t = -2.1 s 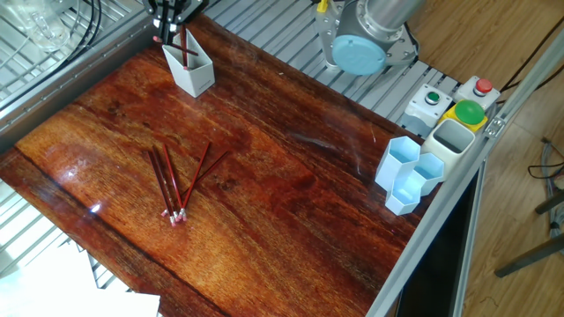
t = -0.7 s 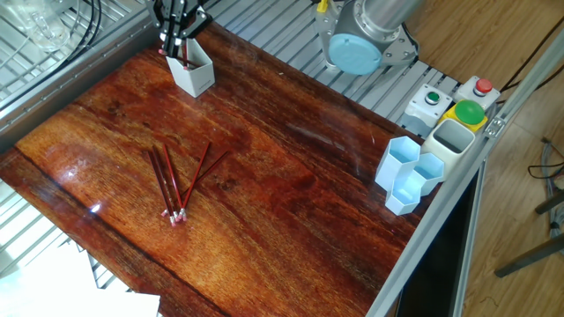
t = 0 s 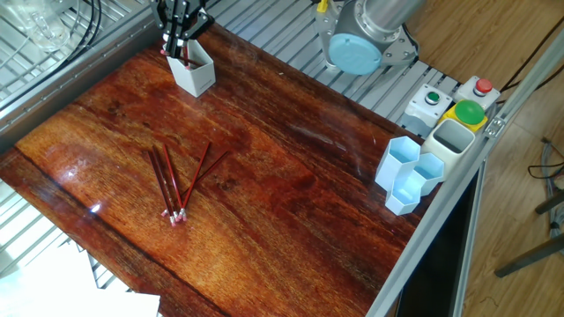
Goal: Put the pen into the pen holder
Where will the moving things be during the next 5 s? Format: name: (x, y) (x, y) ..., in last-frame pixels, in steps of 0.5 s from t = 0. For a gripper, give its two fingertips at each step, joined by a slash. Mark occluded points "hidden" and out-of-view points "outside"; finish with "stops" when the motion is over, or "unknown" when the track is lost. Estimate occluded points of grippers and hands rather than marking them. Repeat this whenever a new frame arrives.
gripper: (177, 58)/(169, 55) (183, 57)/(173, 53) (187, 50)/(178, 46) (191, 37)/(184, 34) (192, 16)/(192, 15) (203, 9)/(202, 9) (216, 8)/(216, 7) (207, 20)/(206, 20) (203, 21)/(203, 20) (184, 39)/(183, 39) (180, 45)/(180, 45)

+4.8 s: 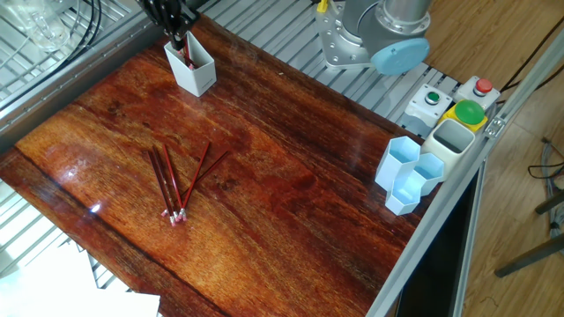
gripper: (180, 47)/(180, 47) (178, 46)/(178, 46) (180, 49)/(177, 48) (174, 71)/(166, 68) (158, 82)/(155, 81) (161, 89)/(150, 87) (177, 122)/(164, 120) (193, 166)/(181, 163) (200, 171)/(185, 168) (195, 177)/(181, 175) (193, 178)/(179, 176)

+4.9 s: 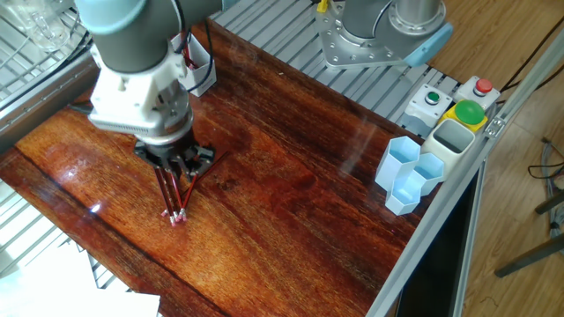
gripper: (193, 177)/(179, 175) (193, 182)/(180, 180) (203, 164)/(189, 163) (202, 170)/(188, 168) (200, 173)/(185, 171) (199, 177)/(185, 175) (197, 182)/(183, 179) (197, 184)/(183, 181) stops

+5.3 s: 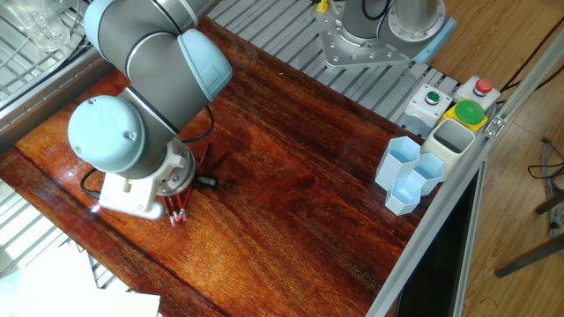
red pencil with eraser: (194, 181) (194, 181) (194, 181) (194, 181) (194, 176) (196, 160) (199, 128) (200, 125) (198, 123) (204, 85) (193, 87)
gripper: (199, 184)/(187, 181) (200, 182)/(189, 179) (201, 181)/(190, 178) (198, 181)/(191, 179) (196, 178)/(192, 177) (196, 167)/(195, 167) (199, 131)/(199, 131) (201, 124)/(200, 124) (199, 126)/(199, 126) (205, 85)/(205, 85) (198, 80)/(198, 79)

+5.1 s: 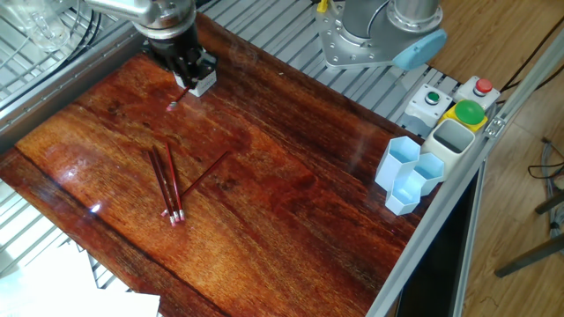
red pencil with eraser: (191, 87) (191, 68) (186, 50) (183, 47) (179, 49) (177, 46) (178, 50) (176, 52) (175, 51) (174, 50) (172, 48)
gripper: (190, 84)/(190, 84) (193, 62)/(192, 62) (188, 50)/(187, 49) (187, 45)/(186, 45) (184, 48)/(184, 48) (179, 47)/(179, 47) (181, 51)/(180, 51) (179, 53)/(178, 52) (177, 53)/(177, 52) (176, 51)/(175, 50) (176, 47)/(175, 47)

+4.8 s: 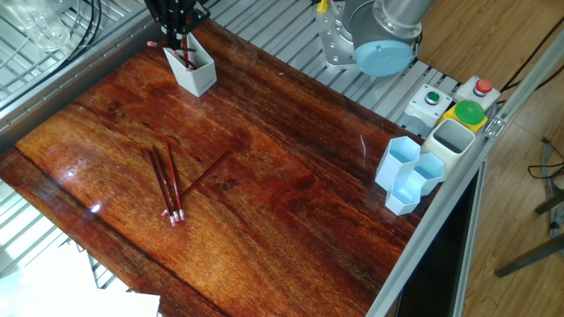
red pencil with eraser: (172, 48) (172, 48) (173, 47) (176, 47) (177, 51) (178, 55) (179, 57) (192, 65) stops
gripper: (175, 48)/(174, 48) (175, 48)/(175, 48) (176, 47)/(176, 47) (178, 48)/(178, 48) (180, 51)/(179, 51) (181, 55)/(180, 55) (181, 59)/(180, 58) (192, 61)/(181, 56) (198, 56)/(186, 52) (201, 43)/(198, 42) (213, 34)/(213, 34)

